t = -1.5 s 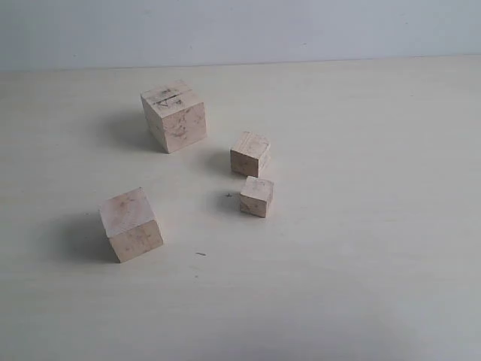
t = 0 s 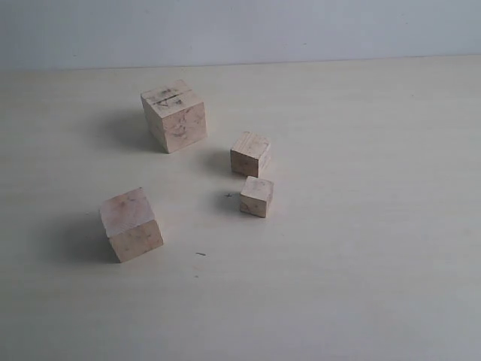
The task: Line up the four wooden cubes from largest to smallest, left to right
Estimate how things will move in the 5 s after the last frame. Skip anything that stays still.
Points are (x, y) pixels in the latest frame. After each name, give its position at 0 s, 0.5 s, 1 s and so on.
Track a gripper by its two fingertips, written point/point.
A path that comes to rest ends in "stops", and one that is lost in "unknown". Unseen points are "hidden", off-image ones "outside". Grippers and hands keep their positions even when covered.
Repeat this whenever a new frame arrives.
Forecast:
largest wooden cube: (174, 116) (174, 116) (174, 116) (174, 116) (174, 116) (174, 116) (174, 116) (172, 125) (171, 141) (169, 157) (161, 164)
robot's right gripper: outside (367, 86)/(368, 86) (272, 60)/(283, 66) (143, 61)/(197, 48) (140, 74)/(190, 60) (142, 98)/(190, 80) (152, 111)/(198, 92) (158, 118)/(198, 103) (137, 136)/(161, 103) (155, 166)/(163, 128) (163, 179)/(167, 142)

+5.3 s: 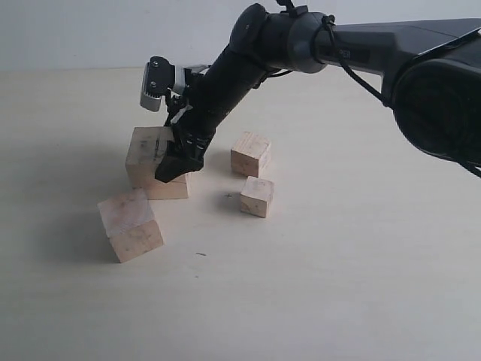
second-largest wooden cube: (131, 225) (131, 225) (131, 225) (131, 225) (131, 225) (131, 225) (131, 225) (131, 225) (134, 224) (125, 148) (216, 40)
robot's right gripper: (160, 177)/(165, 140) (157, 166)/(163, 127) (150, 159)/(161, 113) (126, 118)/(160, 102) (110, 164)/(120, 161) (90, 217)/(164, 191) (81, 232)/(159, 207) (84, 236)/(153, 203) (112, 248)/(162, 221) (97, 198)/(142, 164) (222, 25)/(262, 4)

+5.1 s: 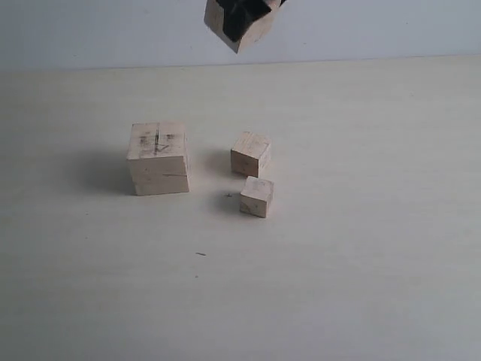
second-largest wooden cube: (240, 18) (235, 64) (230, 110) (227, 126) (220, 137) (212, 152) (212, 156) (212, 156) (212, 156) (213, 161) (213, 161)
second-smallest wooden cube: (250, 154) (256, 156) (262, 158) (277, 160) (286, 160) stops
robot's right gripper: (229, 36)/(262, 13) (242, 124)/(251, 98) (218, 133)/(224, 105) (248, 138)/(250, 113) (227, 167)/(223, 140) (223, 169)/(222, 142) (222, 171)/(222, 140) (217, 142)/(220, 114) (228, 126)/(228, 126) (215, 136)/(215, 136) (244, 123)/(244, 123)

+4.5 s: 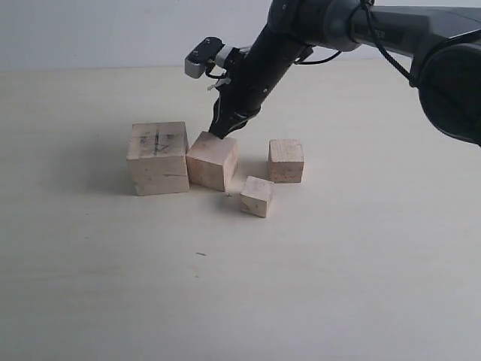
second-largest wooden cube: (213, 161) (213, 161) (213, 161) (213, 161) (210, 161) (207, 161) (203, 161) stops
robot's right gripper: (215, 136)/(215, 136) (244, 123)/(244, 123) (247, 136)/(247, 136) (248, 144)/(248, 144) (243, 157)/(243, 157) (237, 165)/(237, 165) (227, 160)/(228, 160) (237, 146)/(238, 146) (266, 117)/(267, 117) (276, 146)/(281, 145) (265, 142)/(308, 139)

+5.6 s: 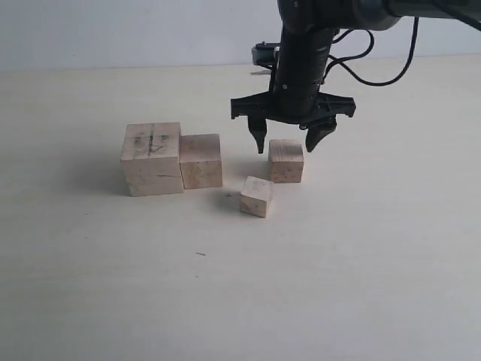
second-smallest wooden cube: (286, 160) (286, 160) (279, 142) (258, 148) (248, 152) (241, 157) (234, 164) (231, 166) stops
robot's right gripper: (260, 148)/(307, 148) (262, 151)/(308, 150) (266, 151)/(299, 142) (260, 150)/(272, 126) (251, 167)/(252, 142) (245, 171)/(241, 145) (235, 176)/(232, 151) (233, 177)/(231, 151) (228, 180)/(229, 147) (232, 156)/(246, 127) (231, 153)/(257, 131)

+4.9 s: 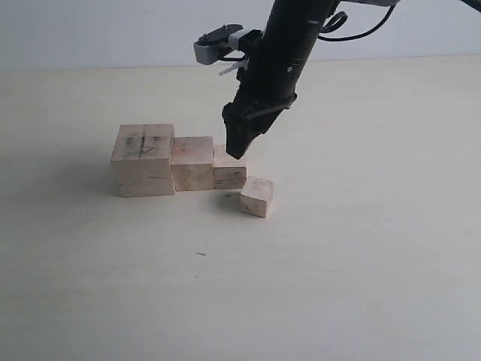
smallest wooden cube: (257, 196) (257, 196) (257, 196) (257, 196) (257, 197) (260, 199) (280, 193) (304, 163) (291, 154) (270, 160) (268, 166)
robot's right gripper: (232, 154)/(257, 131) (224, 137)/(254, 117) (247, 172)/(279, 149) (249, 189)/(275, 162) (246, 208)/(268, 182) (252, 207)/(267, 189) (274, 208)/(288, 189) (304, 164)/(315, 148) (297, 158)/(295, 136) (277, 165)/(273, 144) (275, 175)/(272, 155)

